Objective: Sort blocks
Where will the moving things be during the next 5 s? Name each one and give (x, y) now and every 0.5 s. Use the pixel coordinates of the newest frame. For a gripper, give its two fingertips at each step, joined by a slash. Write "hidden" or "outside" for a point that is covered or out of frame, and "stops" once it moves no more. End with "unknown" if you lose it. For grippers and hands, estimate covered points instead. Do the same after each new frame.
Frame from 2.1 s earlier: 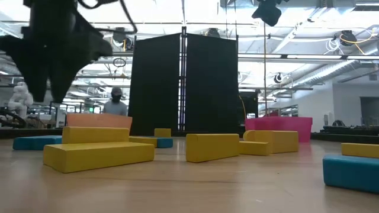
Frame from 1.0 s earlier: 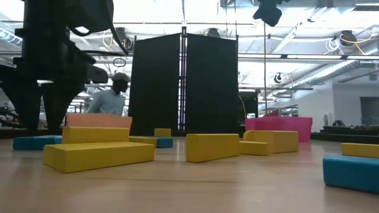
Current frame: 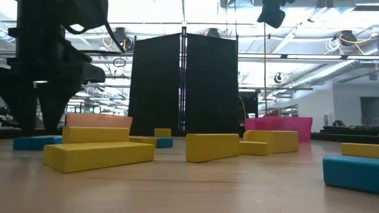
blue block: (37, 143) (37, 143) (15, 142) (15, 142) (16, 142) (18, 142) (48, 99) hidden hidden hidden hidden
robot's left gripper: (28, 132)/(50, 133) (25, 139)/(47, 140) outside/(20, 134) (0, 130)/(25, 131) outside/(23, 146) (2, 146)/(16, 146) (46, 106)/(57, 104) outside outside outside outside

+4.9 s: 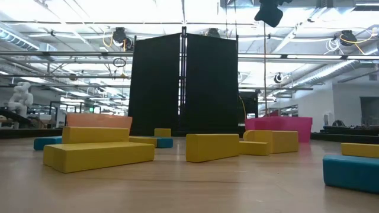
blue block: (54, 143) (54, 143) (54, 143) (54, 143) (54, 143) (53, 143) (51, 129) (51, 88) hidden hidden hidden
robot's left gripper: outside outside (61, 53)/(75, 48) (72, 89)/(88, 88) (49, 108)/(82, 112) (27, 145)/(66, 147) (45, 150)/(60, 150) (62, 104)/(74, 102) outside outside outside

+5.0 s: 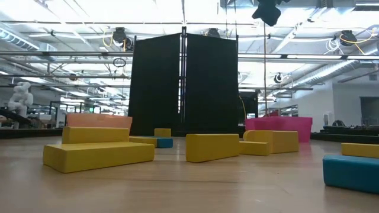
blue block: (156, 142) (156, 142) (156, 142) (156, 142) (156, 142) (155, 142) (146, 142) (137, 141) hidden hidden hidden
flat yellow block: (139, 142) (139, 142) (139, 142) (139, 142) (139, 142) (138, 142) (131, 142) (124, 142) hidden hidden hidden
robot's left gripper: outside outside outside (43, 27)/(55, 4) (149, 78)/(165, 70) (171, 104)/(178, 101) (168, 132)/(167, 136) (141, 135)/(134, 141) (111, 122)/(104, 133) (106, 98)/(122, 99) (97, 123)/(113, 129)
robot's right gripper: (257, 1)/(252, 17) (257, 1)/(252, 17) (257, 1)/(252, 17) (256, 3)/(251, 18) (264, 10)/(260, 26) (270, 12)/(265, 28) (270, 12)/(265, 28) (270, 12)/(266, 28) (270, 12)/(266, 28) (268, 11)/(264, 27) (266, 10)/(262, 26)

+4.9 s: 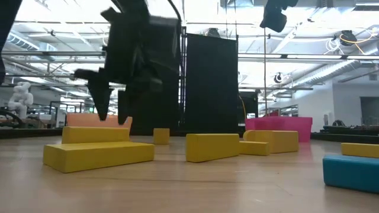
robot's left gripper: (100, 120)/(117, 124) (107, 129)/(124, 134) (98, 142)/(112, 145) (105, 122)/(112, 122) (25, 60)/(31, 58) outside outside outside outside (64, 8)/outside (72, 22)/(73, 14)
robot's right gripper: (265, 10)/(261, 26) (266, 10)/(262, 26) (266, 10)/(262, 26) (266, 10)/(262, 26) (266, 10)/(261, 26) (266, 10)/(261, 26) (263, 9)/(258, 25) (262, 9)/(258, 24) (262, 9)/(258, 24) (273, 18)/(267, 39) (301, 9)/(288, 53)

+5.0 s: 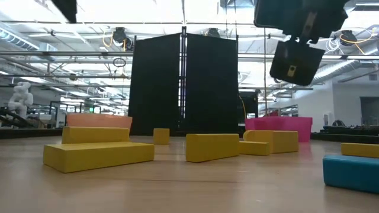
blue block: (356, 173) (356, 173) (356, 173) (363, 172) (369, 170) (255, 57) hidden hidden hidden hidden hidden
robot's left gripper: (72, 22)/(73, 14) (70, 4)/outside outside outside outside outside outside outside outside outside outside
robot's right gripper: (301, 9)/(288, 53) (345, 95)/(321, 117) (375, 135)/(348, 153) outside/(356, 195) (368, 199)/(365, 196) (225, 51)/(230, 57) outside outside outside outside outside

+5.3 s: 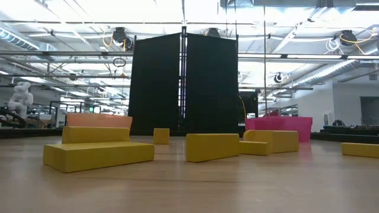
robot's right gripper: outside outside outside outside outside outside outside outside outside outside/(194, 10) (150, 70)/(157, 80)

